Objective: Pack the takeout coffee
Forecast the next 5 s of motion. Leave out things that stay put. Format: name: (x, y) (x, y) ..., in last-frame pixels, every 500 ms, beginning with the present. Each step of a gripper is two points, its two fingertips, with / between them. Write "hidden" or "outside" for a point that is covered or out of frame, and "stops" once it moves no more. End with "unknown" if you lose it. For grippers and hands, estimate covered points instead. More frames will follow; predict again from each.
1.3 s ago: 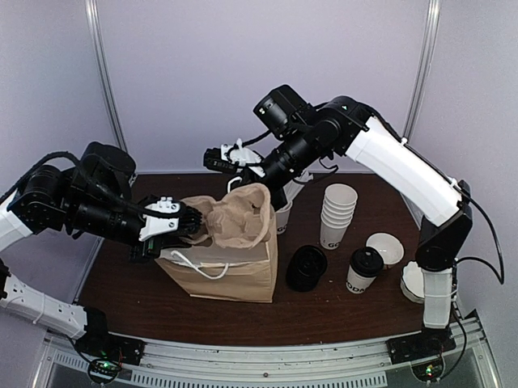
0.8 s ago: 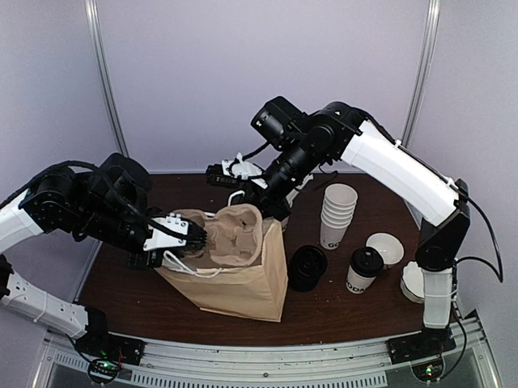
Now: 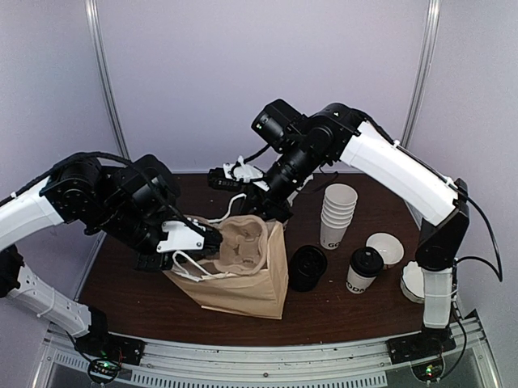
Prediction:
brown paper bag: (228, 267) (227, 268) (226, 270) (225, 272) (226, 271) (227, 269) (223, 268) (220, 265) (222, 266) (212, 247) (216, 233)
cardboard cup carrier: (223, 245) (219, 244) (216, 243) (213, 247) (218, 251) (224, 253) (224, 253) (218, 271) hidden hidden hidden
robot's left gripper: (183, 258)/(183, 260) (181, 262)/(180, 264) (178, 254)/(177, 255) (169, 252)/(169, 253) (177, 262)/(177, 263) (177, 266)/(177, 267) (186, 252)/(183, 272) (174, 219)/(171, 257) (191, 228)/(185, 264) (189, 210)/(189, 210) (186, 195)/(186, 217)
robot's right gripper: (238, 227)/(238, 227) (233, 217)/(233, 217) (234, 220)/(234, 220) (241, 234)/(237, 220) (249, 249)/(242, 231) (245, 224)/(243, 208) (239, 221)/(239, 220) (239, 221)/(239, 221) (238, 222)/(238, 222) (222, 190)/(222, 190) (218, 186)/(219, 167)

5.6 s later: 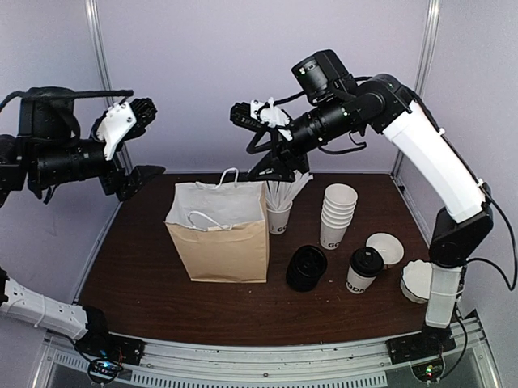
brown paper bag: (220, 231) (220, 231) (220, 231) (215, 206) (212, 199) (219, 220) (243, 268) (237, 259) (238, 260) (236, 255) (231, 246)
cardboard cup carrier: hidden hidden hidden hidden hidden hidden (243, 290) hidden hidden hidden (231, 262)
robot's left gripper: (145, 133)/(165, 171) (189, 151)/(201, 177) (215, 168)/(221, 184) (213, 120)/(213, 120) (207, 106)/(207, 106) (212, 131)/(212, 131) (189, 135)/(199, 158) (184, 181)/(189, 205) (193, 191)/(198, 211) (209, 214)/(210, 217) (206, 225)/(206, 226)
robot's right gripper: (250, 178)/(250, 152) (224, 213)/(226, 191) (213, 204)/(214, 202) (211, 156)/(211, 156) (210, 146)/(210, 146) (210, 155)/(210, 155) (238, 183)/(235, 151) (291, 158)/(288, 131) (288, 166)/(286, 140) (288, 170)/(287, 146) (291, 176)/(290, 152)

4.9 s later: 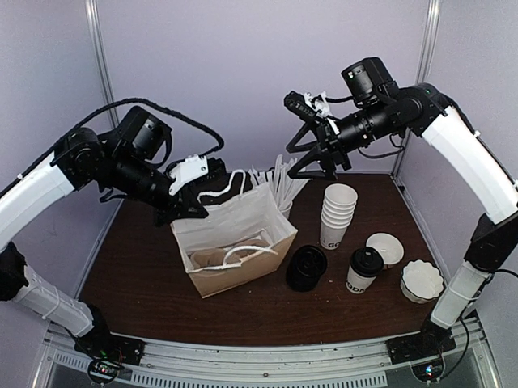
brown paper bag: (233, 241) (225, 268) (227, 294) (238, 304) (226, 261) (218, 247) (224, 216) (225, 228) (217, 251) (215, 257) (215, 257)
cardboard cup carrier: (231, 262) hidden hidden hidden (218, 235) (219, 274) hidden hidden hidden hidden hidden
robot's left gripper: (206, 214)/(206, 214) (209, 251)/(209, 251) (218, 286)/(218, 286) (215, 291)/(215, 292) (187, 218)/(187, 218) (189, 210)/(190, 210) (188, 181)/(189, 181) (189, 189)/(189, 189) (185, 201)/(202, 219) (168, 171)/(182, 191) (171, 177)/(185, 196)
robot's right gripper: (291, 174)/(289, 150) (300, 193)/(299, 168) (318, 222)/(316, 196) (338, 249)/(334, 222) (352, 259)/(346, 229) (373, 266)/(371, 239) (374, 269)/(370, 242) (373, 269)/(369, 242) (370, 269)/(367, 242) (374, 272)/(371, 244) (369, 271)/(367, 246)

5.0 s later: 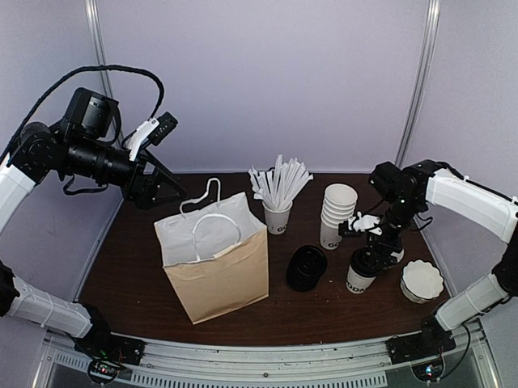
brown paper bag: (215, 257) (215, 257) (215, 257) (215, 257) (215, 251) (213, 248) (215, 255) (224, 276) (228, 290) (227, 284) (227, 284)
cardboard cup carrier: hidden hidden hidden hidden hidden hidden (215, 277) (211, 284) (206, 288) stops
white coffee cup with black lid: (363, 270) (361, 265) (357, 256) (347, 235) (299, 197) (247, 202) (235, 239) hidden hidden hidden hidden
robot's left gripper: (171, 177)/(185, 196) (172, 177)/(187, 196) (173, 207)/(182, 228) (186, 213)/(194, 226) (198, 216)/(198, 217) (193, 209)/(193, 209) (196, 202)/(202, 213) (171, 179)/(183, 194) (188, 218)/(201, 226) (196, 228)/(207, 236) (186, 230)/(199, 238)
robot's right gripper: (369, 271)/(367, 246) (368, 270)/(366, 251) (366, 246)/(363, 224) (364, 244)/(361, 221) (328, 183)/(324, 157) (254, 215)/(250, 184) (248, 253)/(241, 221) (264, 289)/(249, 258) (261, 283)/(246, 256) (246, 275)/(235, 247) (247, 282)/(237, 254)

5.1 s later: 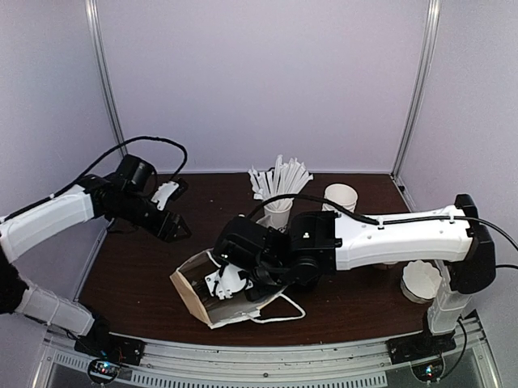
brown paper bag: (227, 285) (228, 285) (228, 284) (227, 279) (227, 273) (220, 280) (213, 287) (207, 283) (206, 282) (206, 283) (216, 278)
cardboard cup carrier: (204, 288) (204, 288) (204, 287) (204, 284) (205, 280) (211, 291) (217, 303) hidden hidden hidden hidden
white coffee cup with black lid: hidden hidden hidden hidden hidden hidden (230, 291) (227, 284) (226, 284) (226, 286) (235, 275)
robot's left gripper: (176, 227)/(190, 235) (166, 220)/(180, 230) (177, 237)/(194, 244) (191, 244)/(205, 250) (191, 242)/(205, 248) (188, 238)/(201, 244) (191, 243)/(203, 248) (183, 234)/(195, 240) (174, 203)/(187, 209) (162, 183)/(174, 191) (142, 203)/(151, 214)
robot's right gripper: (247, 282)/(237, 254) (248, 285)/(240, 257) (244, 280)/(238, 253) (242, 278)/(236, 251) (240, 282)/(234, 255) (238, 286)/(230, 259) (236, 293)/(227, 268) (233, 290)/(227, 267) (233, 291)/(227, 268) (233, 291)/(228, 267) (229, 280)/(222, 242)

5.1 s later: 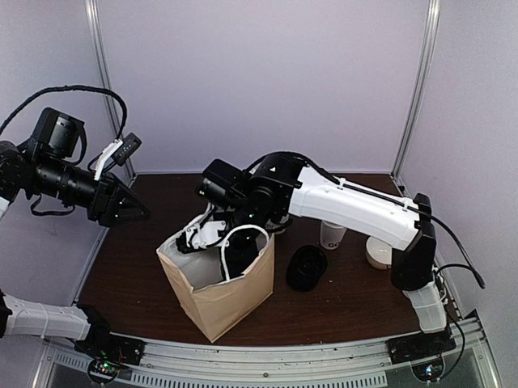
paper-wrapped straw: hidden hidden hidden hidden hidden (282, 193) (284, 185) (283, 150) (275, 126) hidden hidden
robot's left gripper: (143, 204)/(152, 215) (172, 218)/(184, 232) (181, 226)/(191, 238) (158, 191)/(174, 207) (164, 175)/(183, 191) (165, 175)/(184, 190) (167, 180)/(186, 196) (168, 179)/(187, 195) (164, 177)/(184, 193) (156, 173)/(176, 189) (149, 177)/(171, 194)
robot's right gripper: (228, 278)/(222, 240) (234, 273)/(227, 233) (241, 248)/(232, 201) (258, 189)/(261, 152) (282, 177)/(291, 164) (276, 171)/(280, 167) (284, 157)/(284, 157) (294, 115)/(294, 115) (293, 95)/(293, 95) (282, 157)/(282, 157) (250, 180)/(256, 150)

